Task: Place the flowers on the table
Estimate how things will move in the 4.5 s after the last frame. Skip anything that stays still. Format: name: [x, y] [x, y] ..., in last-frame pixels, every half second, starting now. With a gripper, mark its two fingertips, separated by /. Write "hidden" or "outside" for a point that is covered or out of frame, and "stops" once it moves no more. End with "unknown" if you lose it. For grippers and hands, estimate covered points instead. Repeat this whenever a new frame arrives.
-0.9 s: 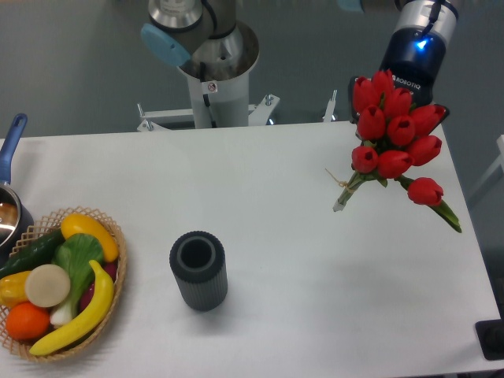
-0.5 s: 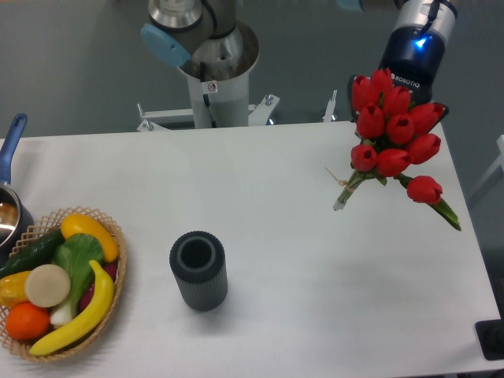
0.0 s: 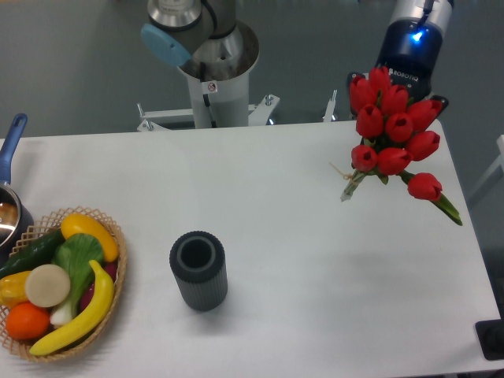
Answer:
red tulip bouquet: [393, 142] [391, 146] [370, 181] [351, 208] [335, 230] [327, 243] [319, 251] stops
gripper: [391, 158]/[363, 149] [393, 152]/[365, 147] [388, 169]/[365, 166] [367, 202]/[347, 196] [349, 225]/[332, 216] [339, 240]/[323, 231] [341, 244]/[316, 230] [356, 237]/[317, 217] [382, 181]/[337, 166] [404, 113]/[362, 94]

